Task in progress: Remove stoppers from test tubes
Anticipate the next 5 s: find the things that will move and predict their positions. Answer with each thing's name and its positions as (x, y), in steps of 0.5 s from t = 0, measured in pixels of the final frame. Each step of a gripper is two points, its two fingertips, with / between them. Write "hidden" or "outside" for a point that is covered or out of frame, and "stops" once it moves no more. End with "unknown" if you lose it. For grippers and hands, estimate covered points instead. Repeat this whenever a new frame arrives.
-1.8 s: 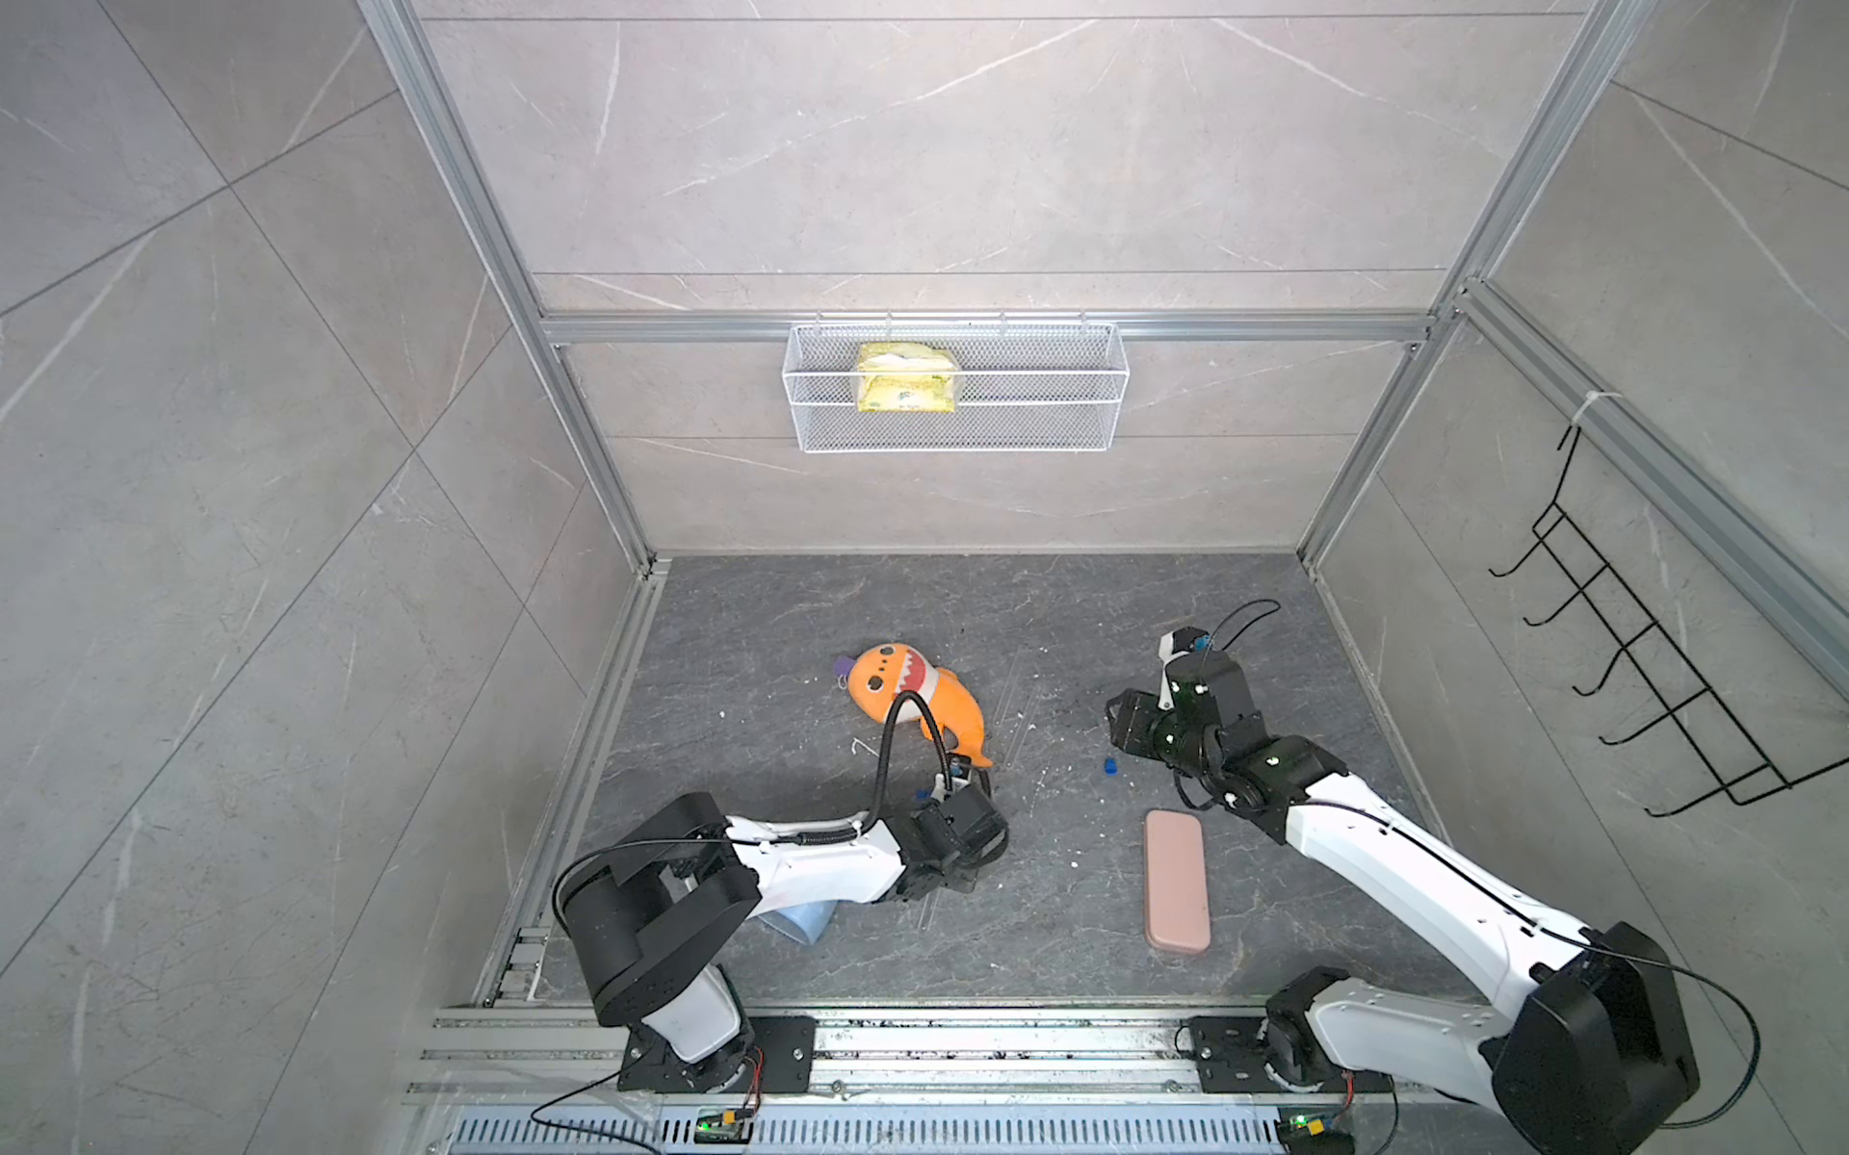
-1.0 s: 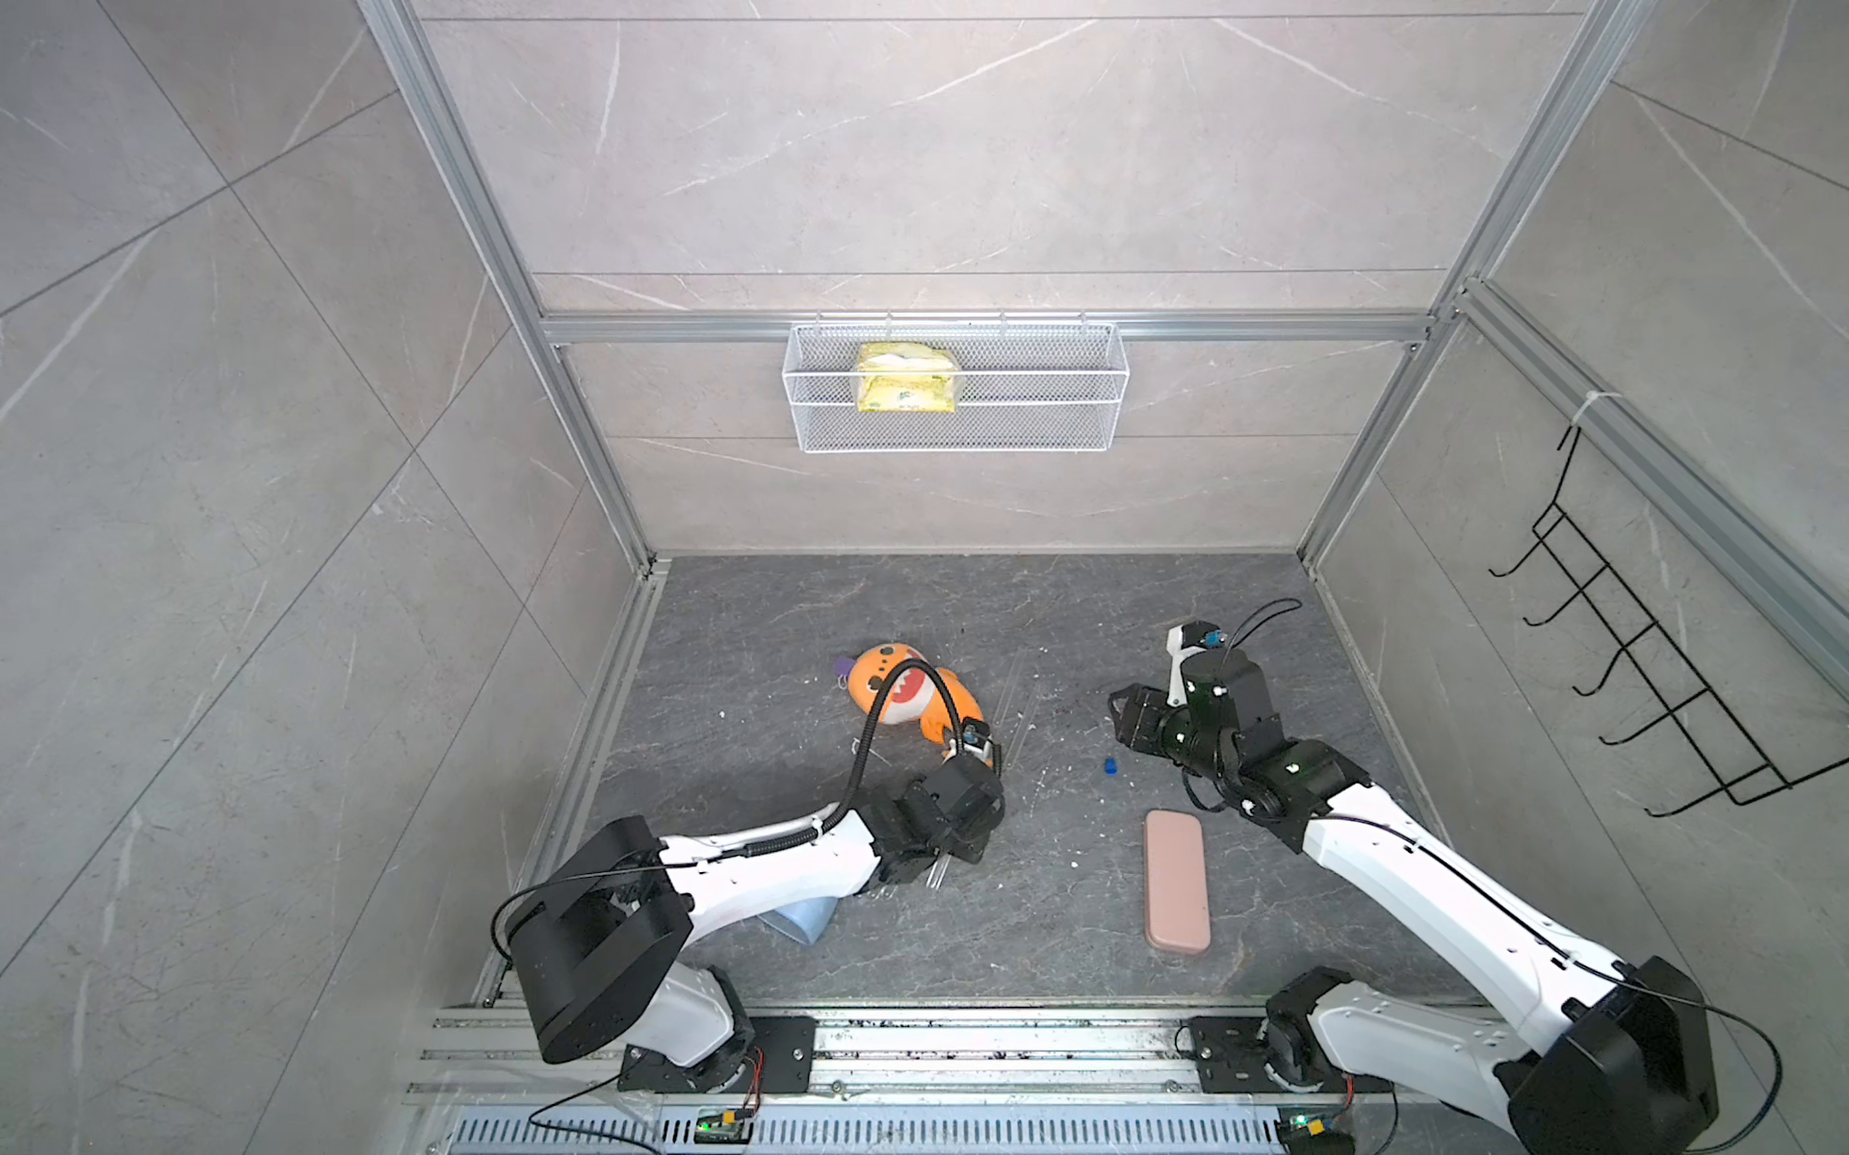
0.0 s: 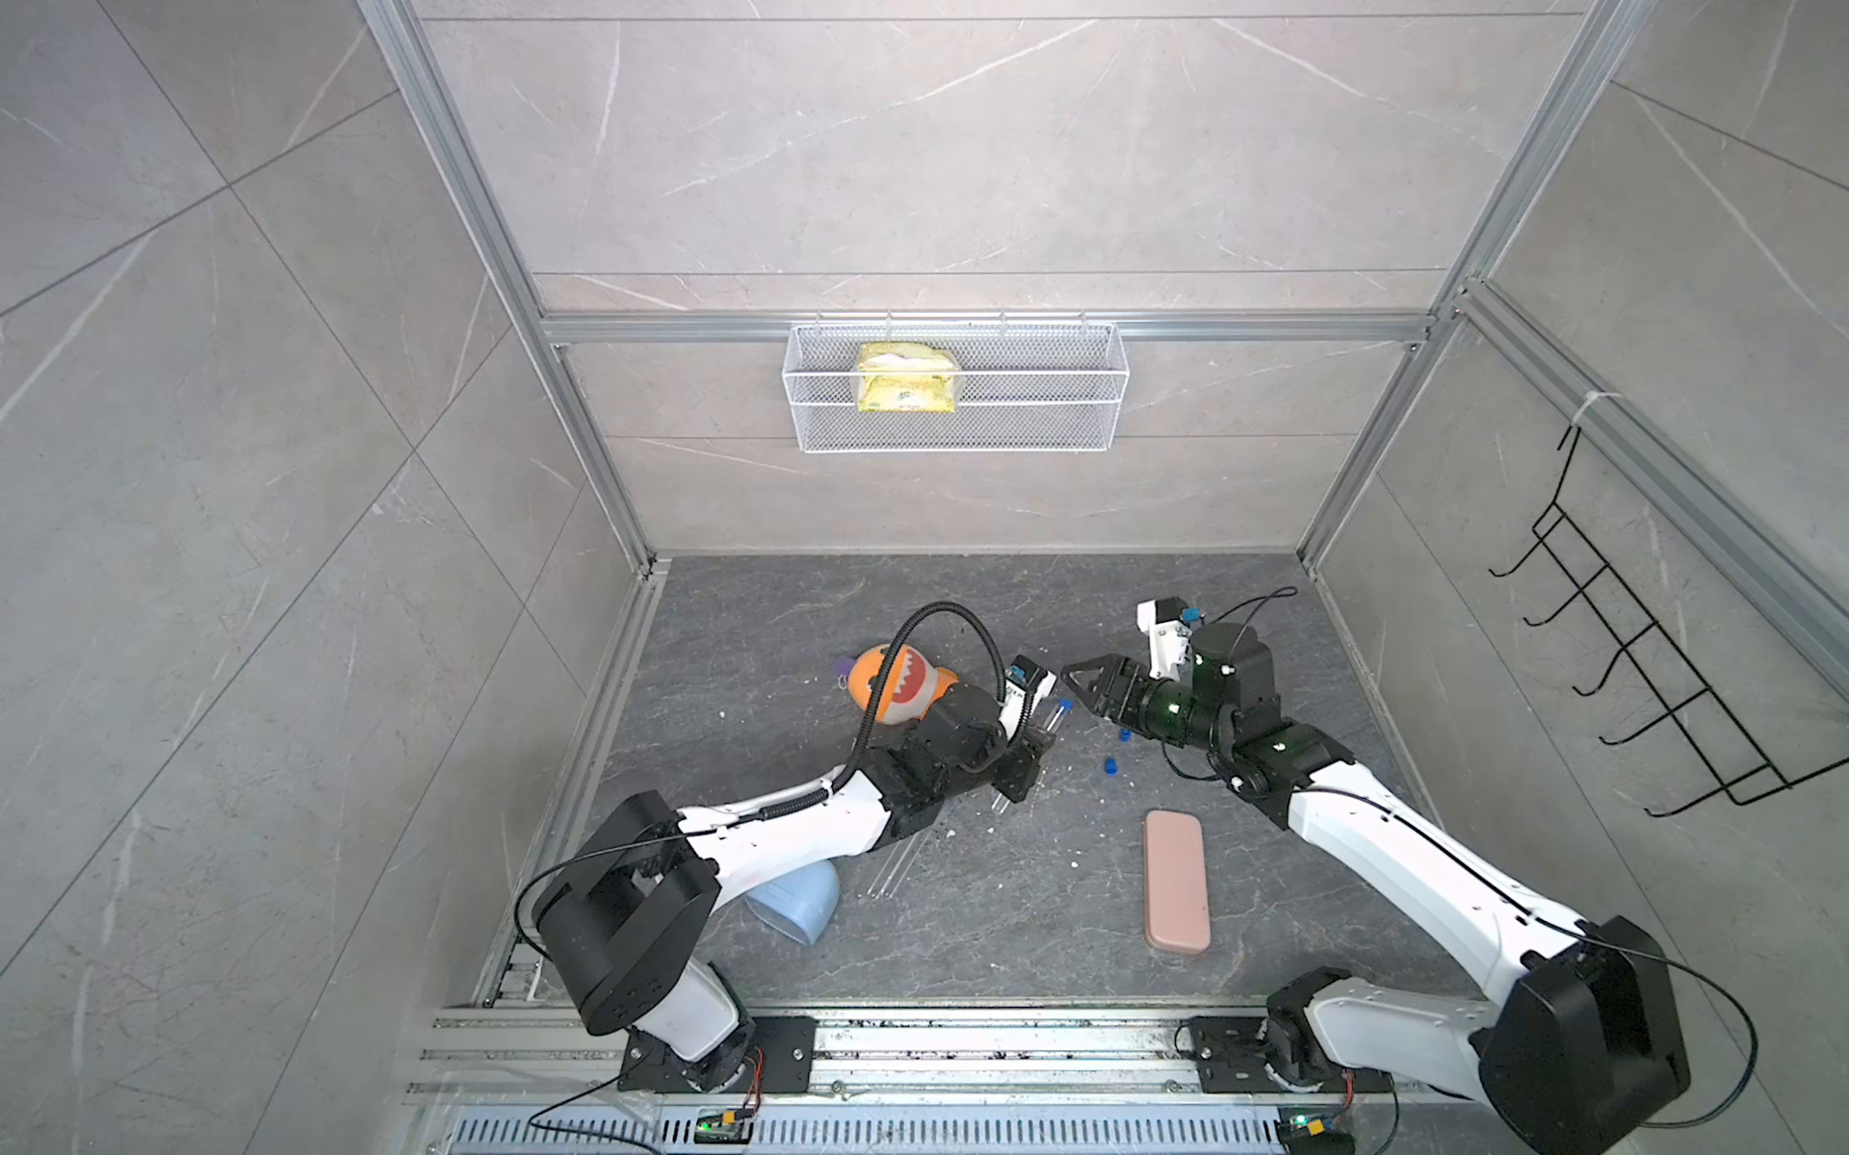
robot's right gripper: (1062, 672)/(1088, 685) (1046, 683)/(1062, 694) (1045, 688)/(1056, 695) (1045, 691)/(1053, 697) (1047, 693)/(1053, 697) (1049, 696)/(1055, 699) stops

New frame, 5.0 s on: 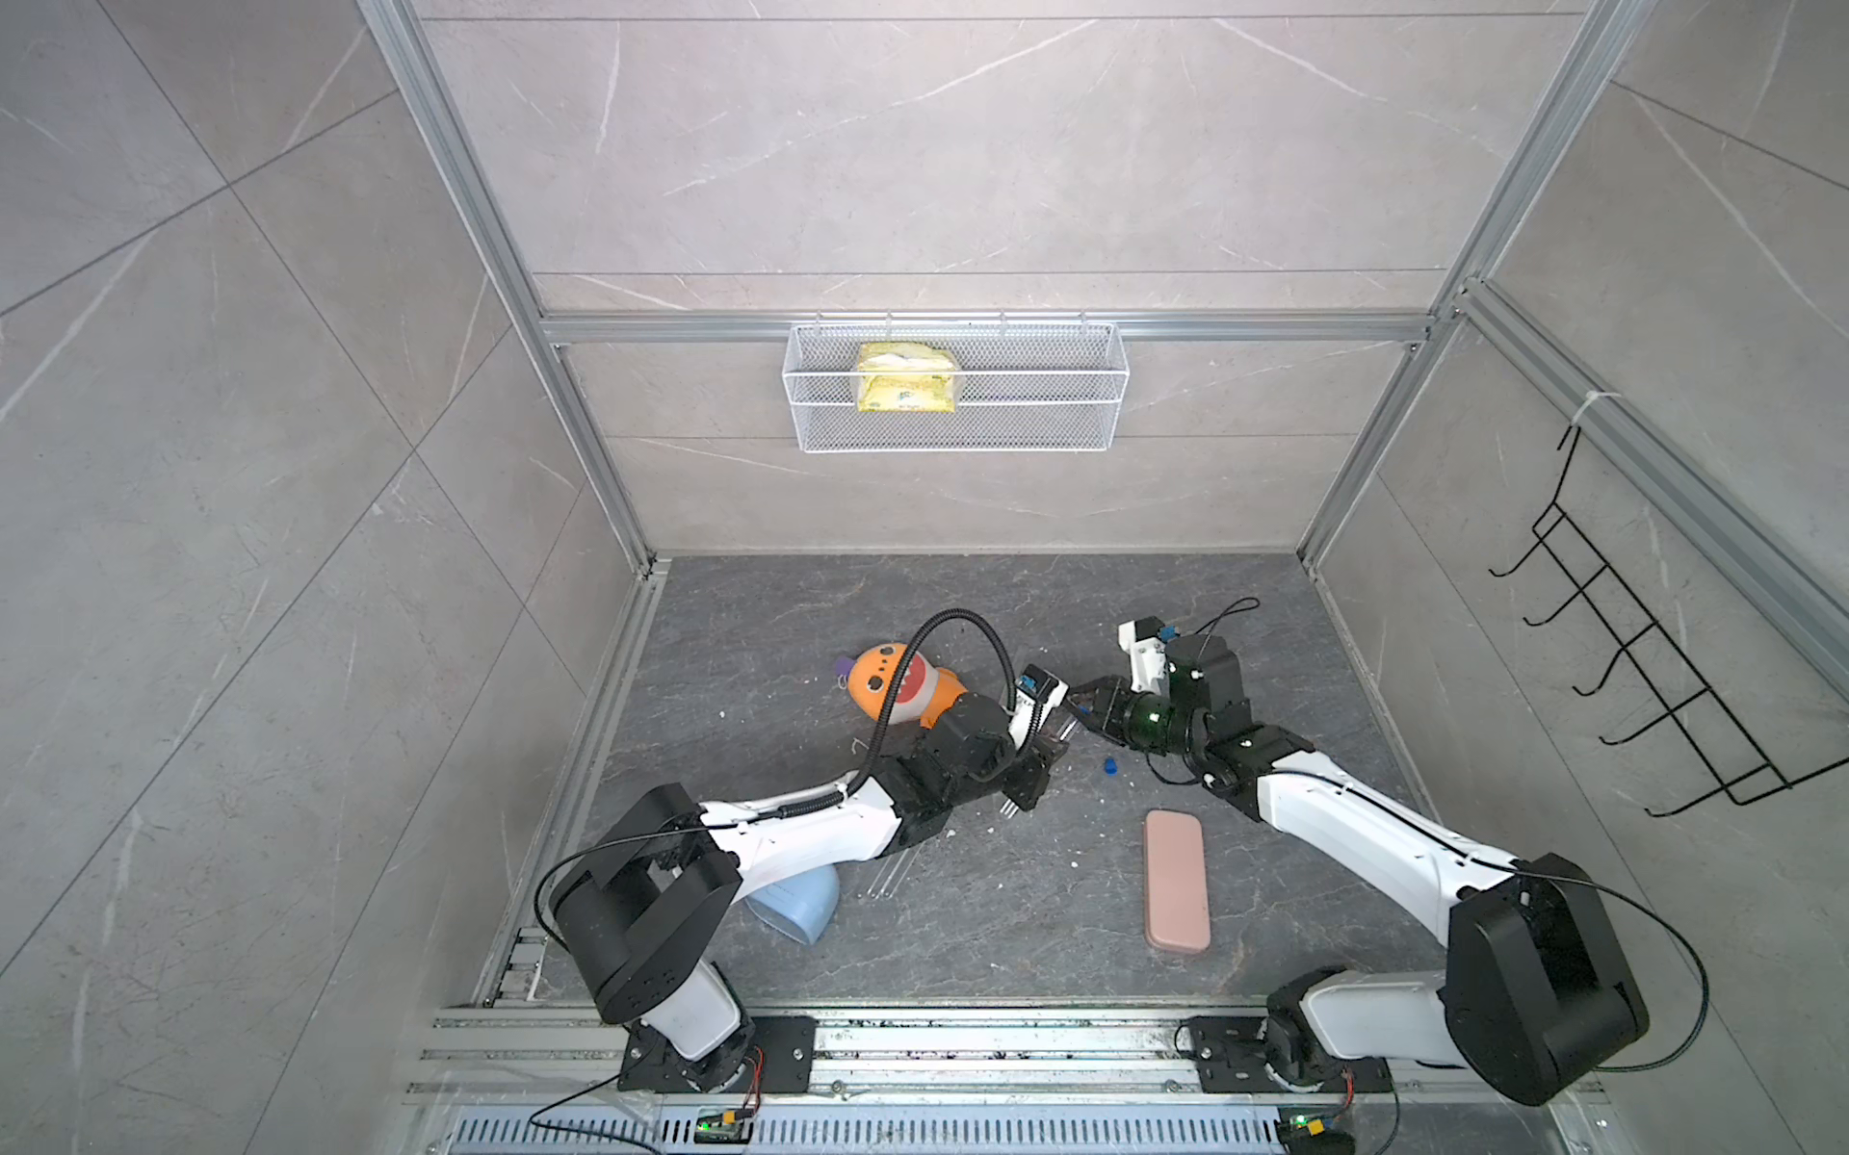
clear test tube: (1037, 765) (1008, 811) (1030, 785) (1067, 757) (1089, 740) (1089, 742) hidden hidden hidden hidden hidden
robot's left gripper: (1059, 744)/(1066, 750) (1025, 789)/(1031, 794) (1054, 750)/(1061, 754) (1084, 708)/(1091, 711) (1067, 718)/(1075, 721) (1055, 718)/(1079, 729) (1059, 681)/(1091, 696) (1024, 697)/(1057, 714) (1006, 701)/(1041, 718) (994, 705)/(1028, 722) (951, 754)/(979, 767)
robot's right gripper: (1063, 696)/(1069, 699) (1114, 653)/(1119, 656) (1163, 656)/(1169, 660) (1196, 670)/(1204, 674) (1194, 685)/(1202, 689) (1189, 690)/(1196, 694) (1182, 710)/(1188, 714) (1180, 738)/(1188, 742) (1174, 743)/(1190, 752) (1174, 714)/(1199, 728) (1148, 673)/(1168, 683)

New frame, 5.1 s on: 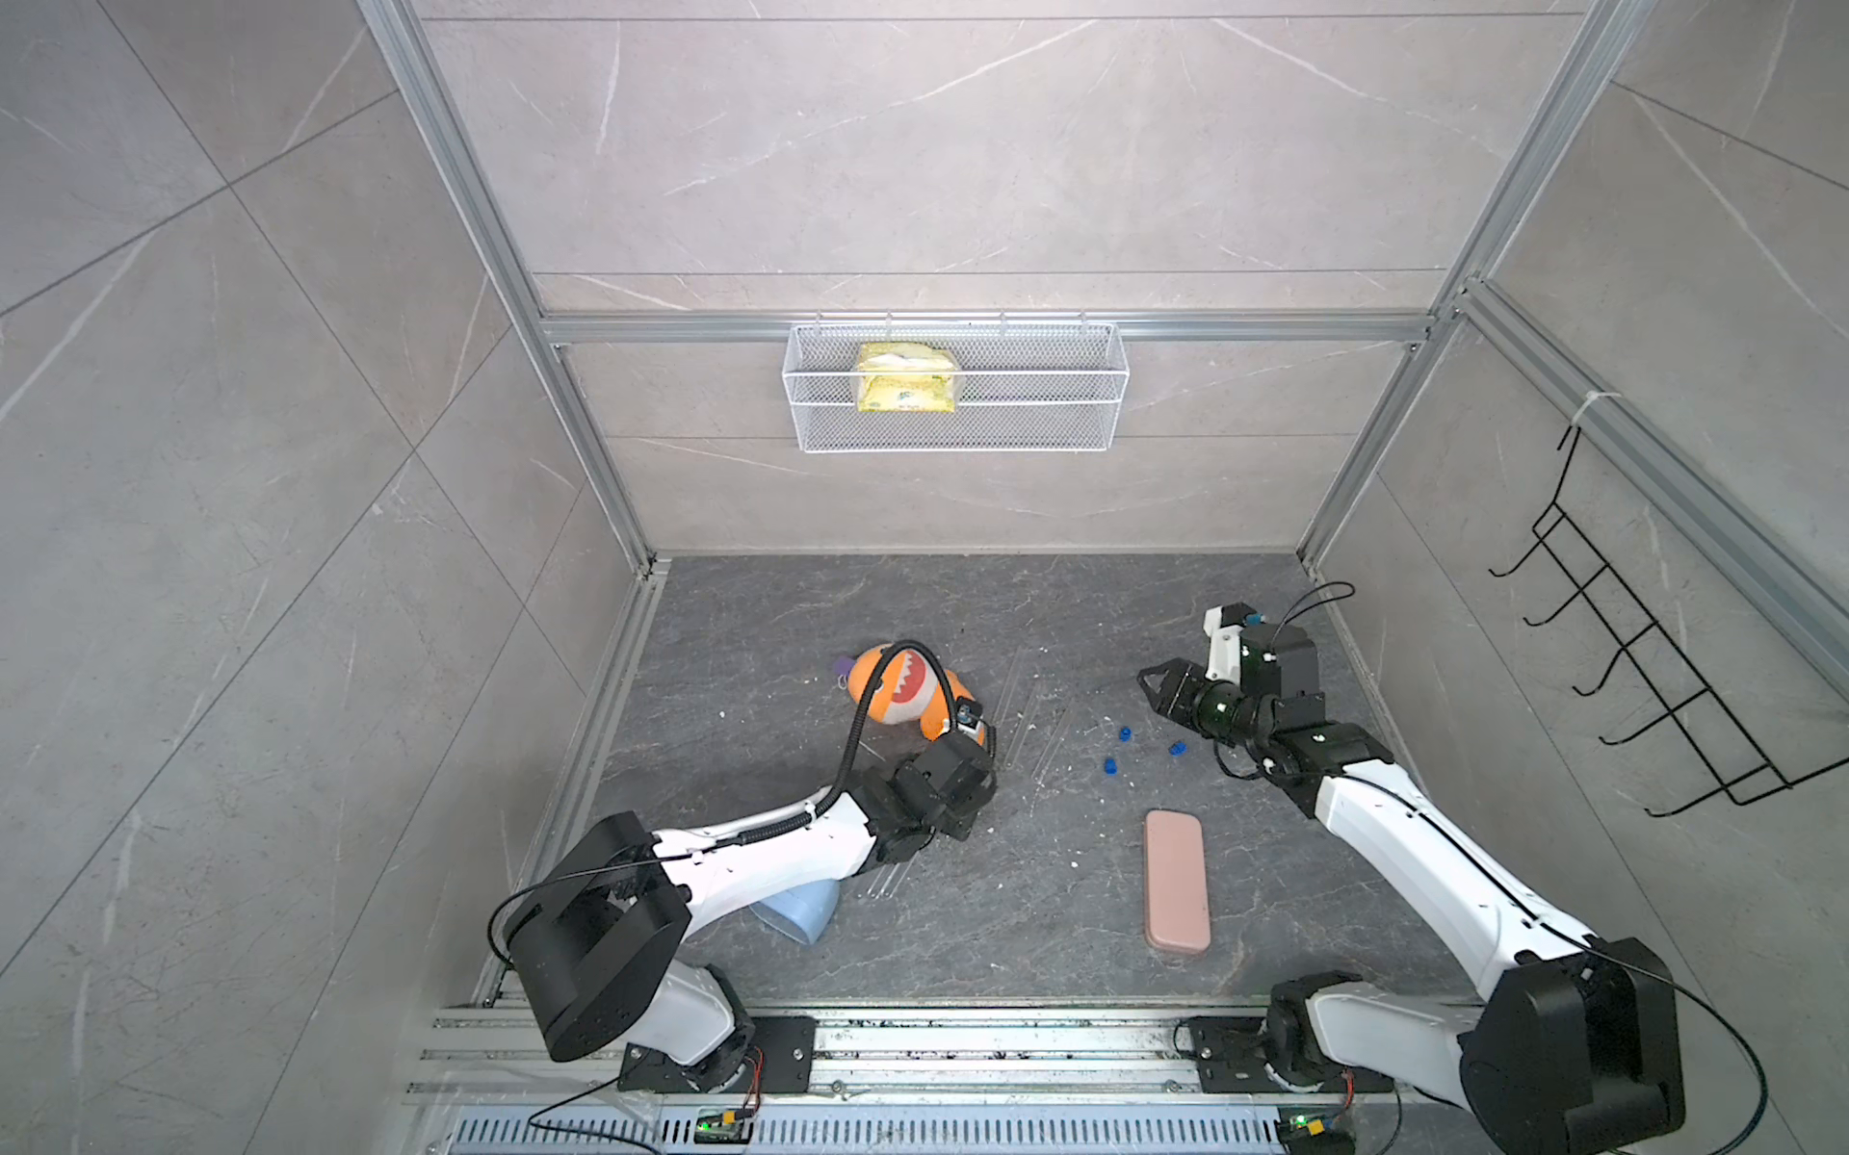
clear test tube: (910, 849) (910, 849) (910, 849) (910, 849) (910, 849) (930, 837) (978, 807) (1027, 777) (1053, 762) stops
robot's left gripper: (939, 774)/(966, 786) (919, 813)/(943, 821) (913, 820)/(937, 827) (918, 828)/(938, 834) (926, 834)/(940, 838) (933, 832)/(942, 835) (966, 812)/(974, 817) (1034, 762)/(1041, 768) (1065, 747)/(1071, 753) stops
robot's right gripper: (1140, 676)/(1160, 685) (1117, 693)/(1138, 701) (1116, 692)/(1137, 701) (1117, 693)/(1138, 702) (1116, 692)/(1138, 701) (1117, 692)/(1139, 701) (1121, 683)/(1144, 691) (1083, 673)/(1098, 684) (1073, 676)/(1086, 687) stops

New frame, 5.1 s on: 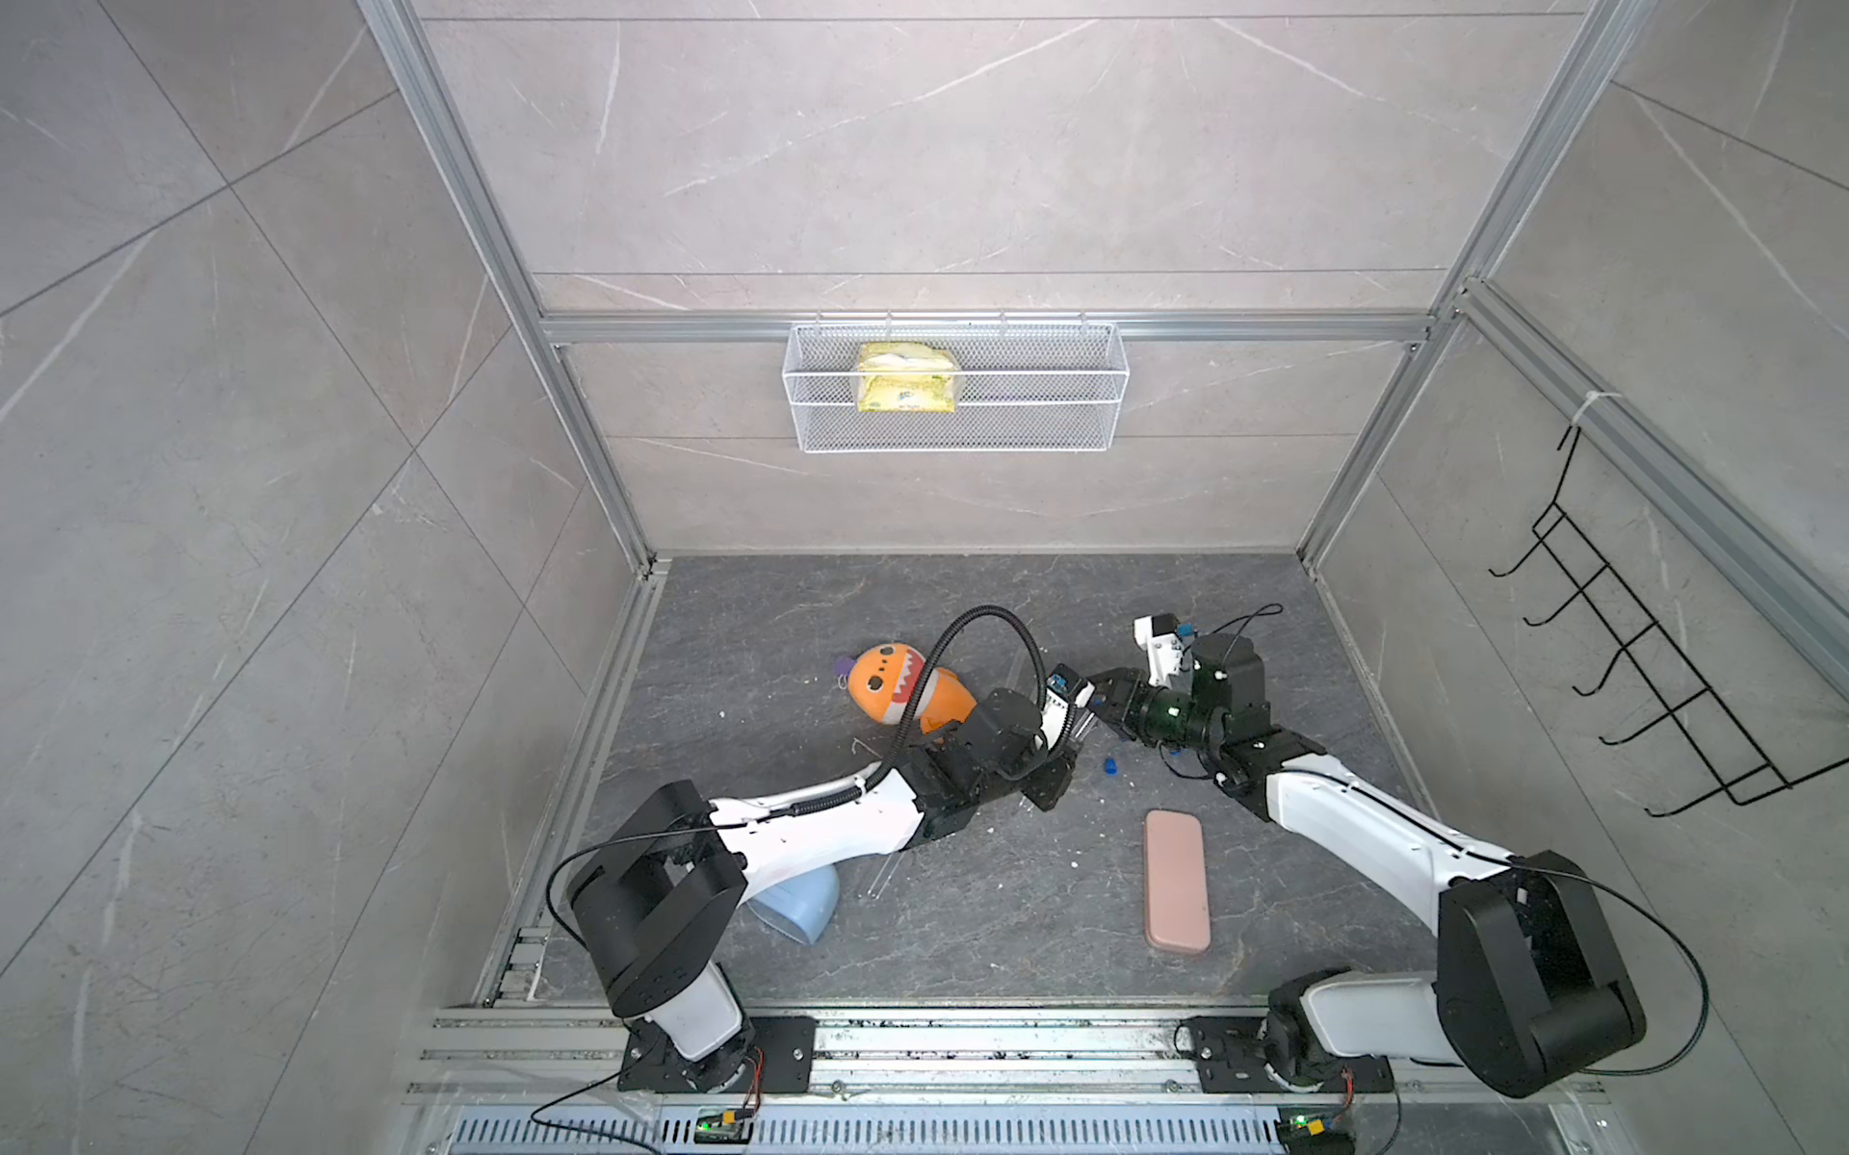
clear test tube: (1063, 757) (1063, 757) (1063, 757) (1063, 757) (1063, 757) (1063, 757) (1063, 760) (1062, 763) (1045, 776) (1024, 794) (1009, 810)
robot's left gripper: (1073, 742)/(1081, 748) (1073, 743)/(1080, 749) (1073, 744)/(1081, 750) (1073, 744)/(1080, 750) (1073, 744)/(1080, 750) (1073, 744)/(1080, 750) (1074, 749)/(1081, 755) (1072, 753)/(1079, 759) (1045, 771)/(1052, 776) (1045, 769)/(1052, 774) (1031, 782)/(1038, 787)
robot's right gripper: (1068, 686)/(1076, 692) (1070, 686)/(1076, 691) (1070, 686)/(1075, 690) (1070, 686)/(1075, 690) (1072, 685)/(1078, 690) (1072, 685)/(1077, 689) (1074, 689)/(1080, 692) (1077, 694)/(1082, 696) (1083, 674)/(1087, 678) (1138, 656)/(1144, 660) (1166, 670)/(1174, 673)

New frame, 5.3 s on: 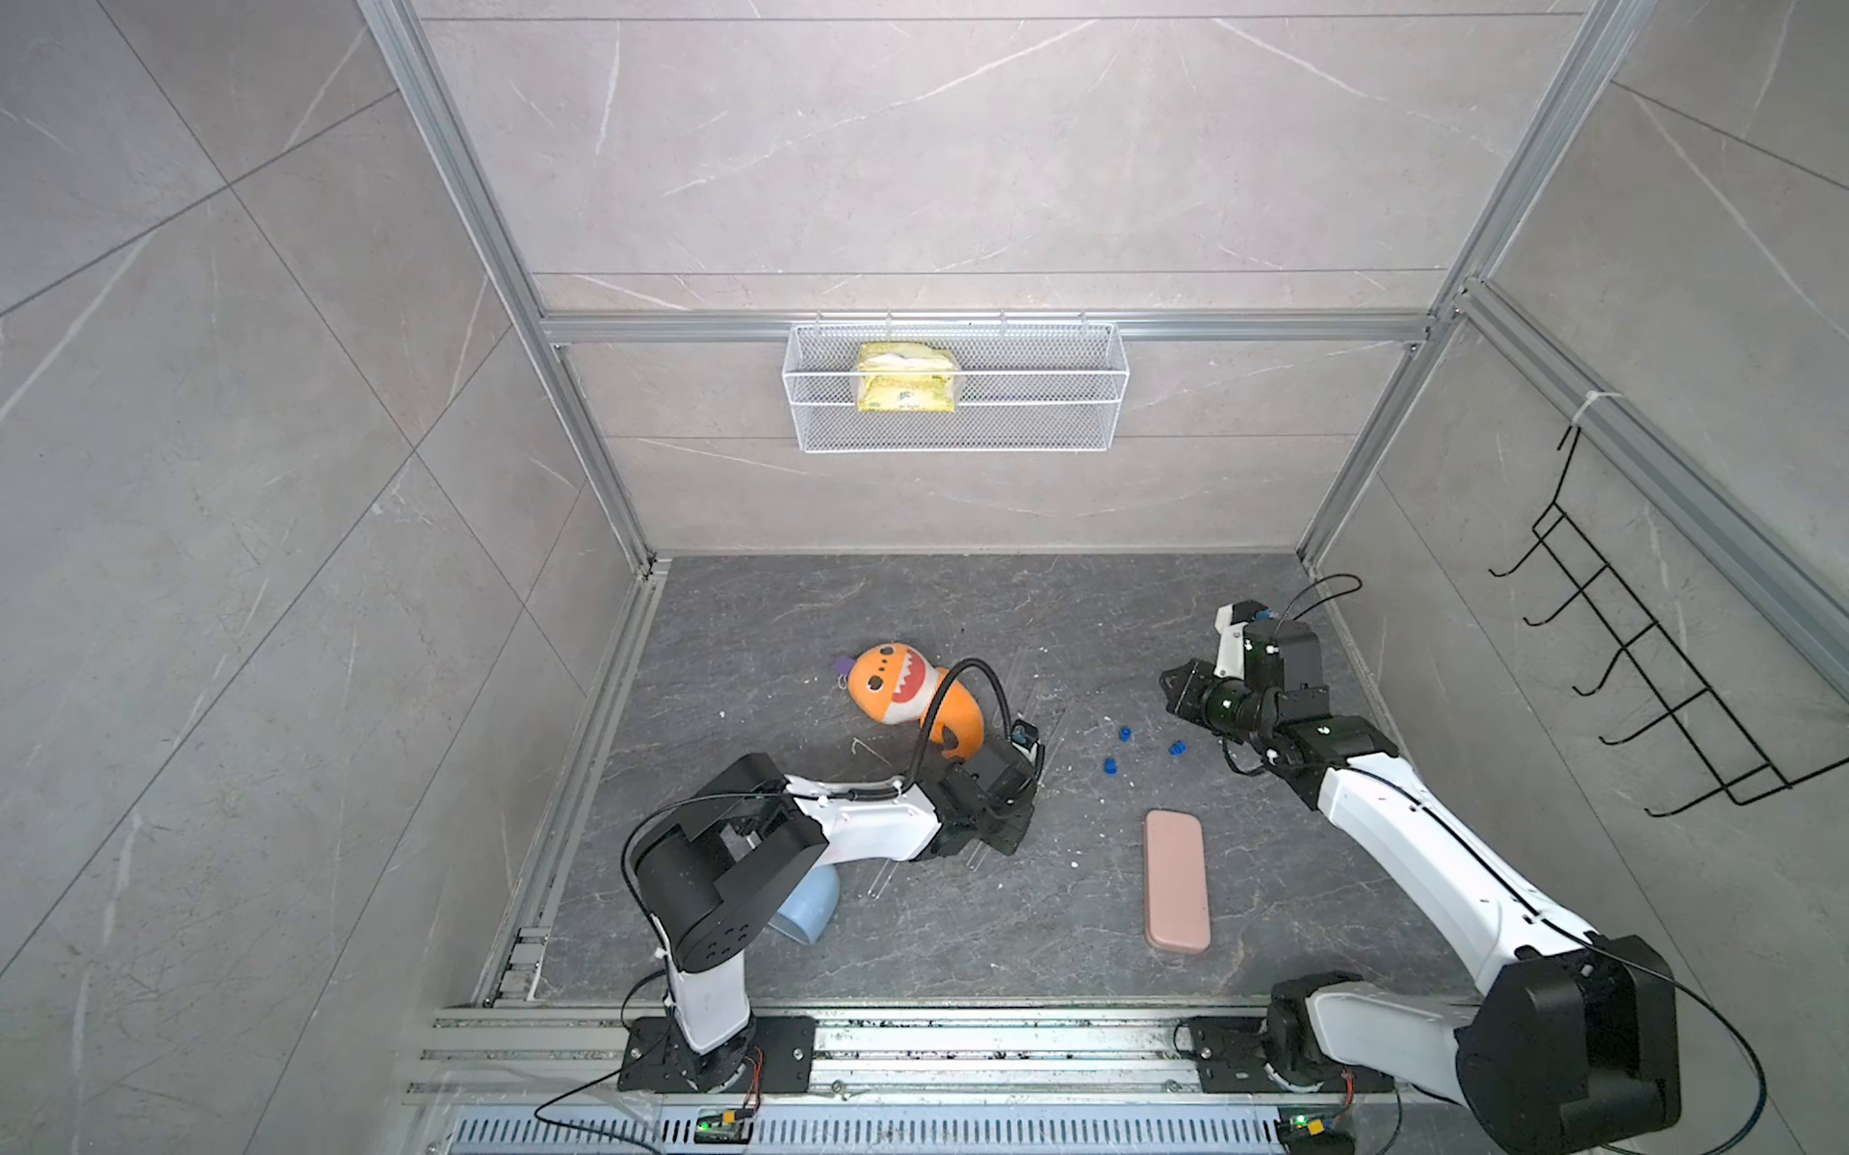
robot's left gripper: (1008, 807)/(1015, 811) (1000, 803)/(1016, 812) (996, 801)/(1019, 814) (1002, 754)/(1031, 771) (980, 743)/(1012, 760) (973, 749)/(1005, 766) (960, 746)/(993, 762) (894, 774)/(926, 781) (899, 810)/(928, 815) (908, 820)/(932, 825) (911, 829)/(929, 833)

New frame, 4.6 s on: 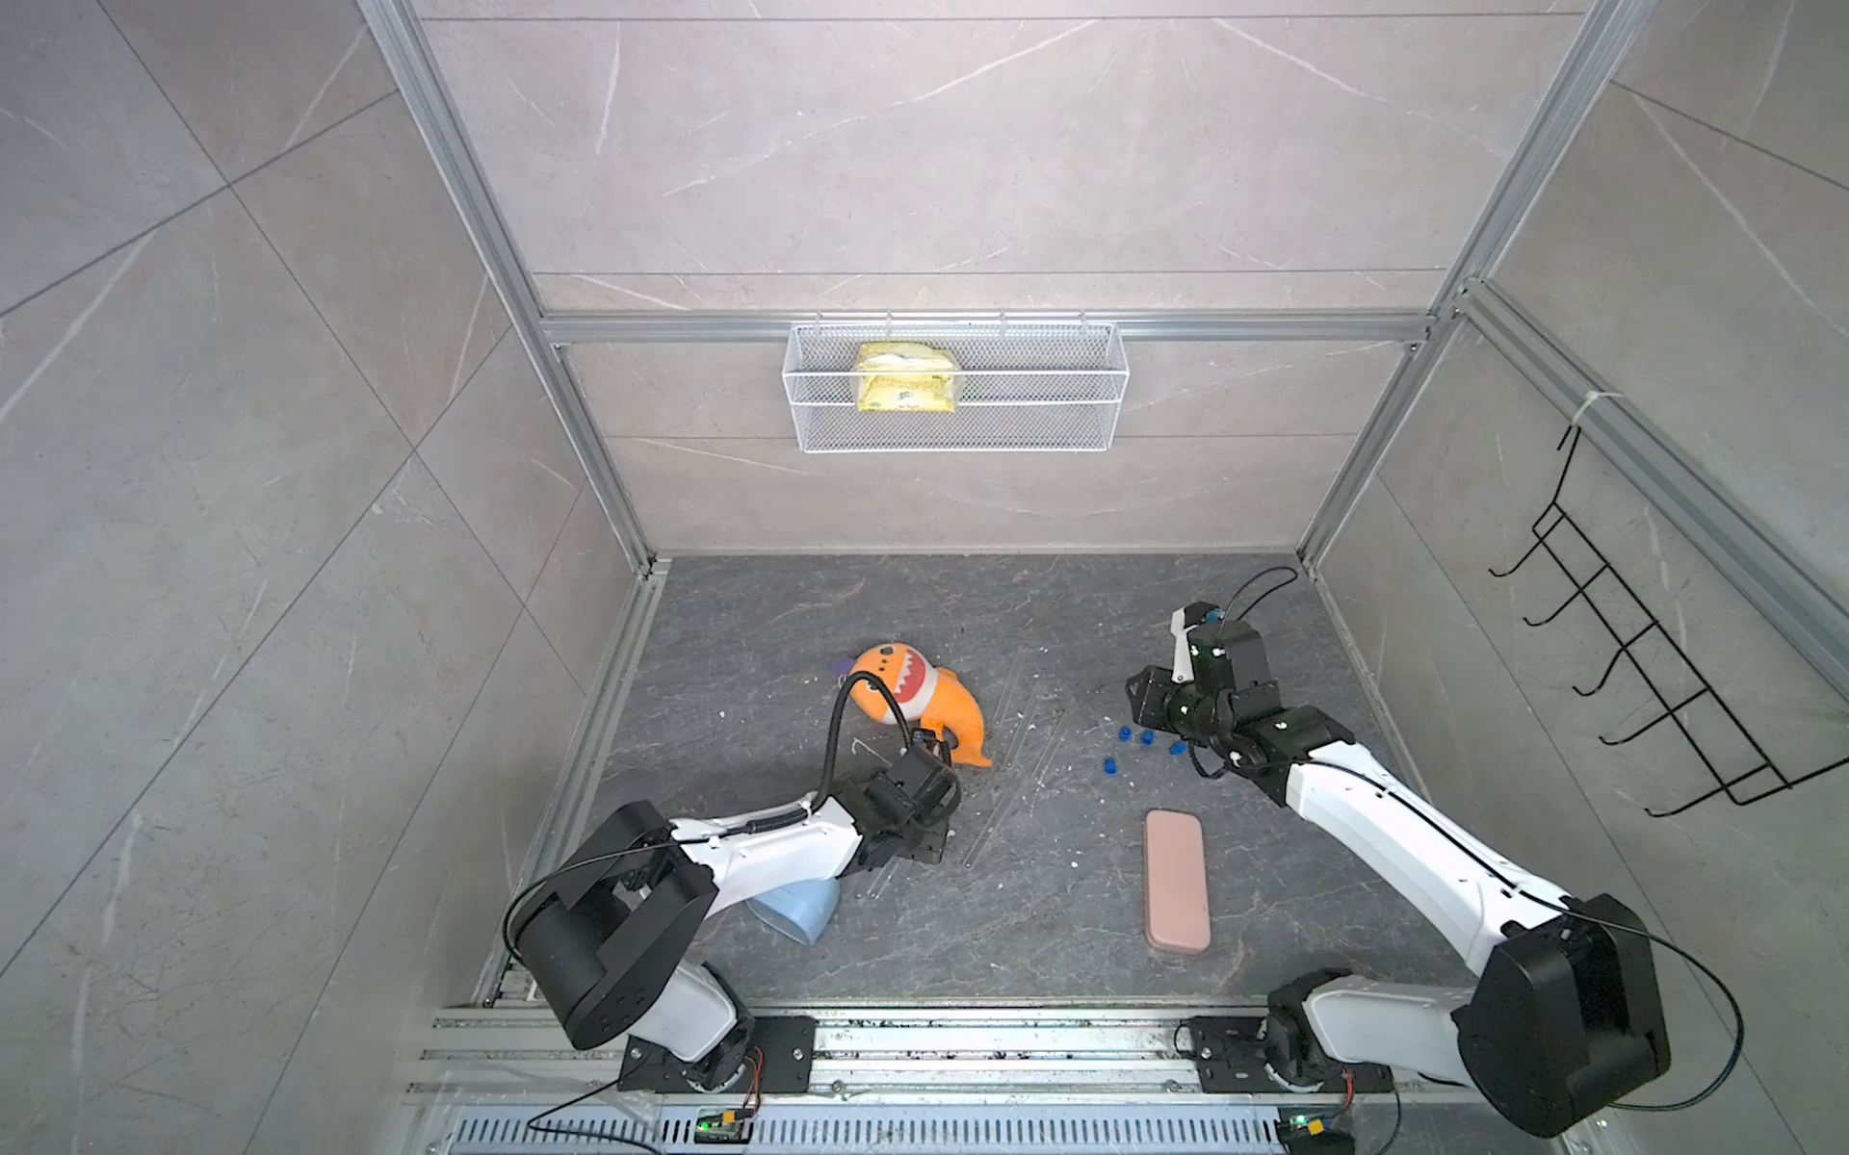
clear test tube: (898, 849) (898, 849) (913, 848) (934, 839) (983, 805) (1032, 770) (1052, 757) stops
robot's left gripper: (909, 823)/(932, 828) (912, 829)/(927, 832) (919, 828)/(928, 830) (933, 808)/(942, 810) (1014, 735)/(1022, 740) (1061, 735)/(1068, 740) stops
robot's right gripper: (1127, 685)/(1149, 690) (1127, 686)/(1149, 691) (1127, 688)/(1149, 692) (1128, 684)/(1150, 689) (1113, 670)/(1133, 676) (1090, 674)/(1105, 684) (1076, 678)/(1090, 688) (1067, 681)/(1079, 690) stops

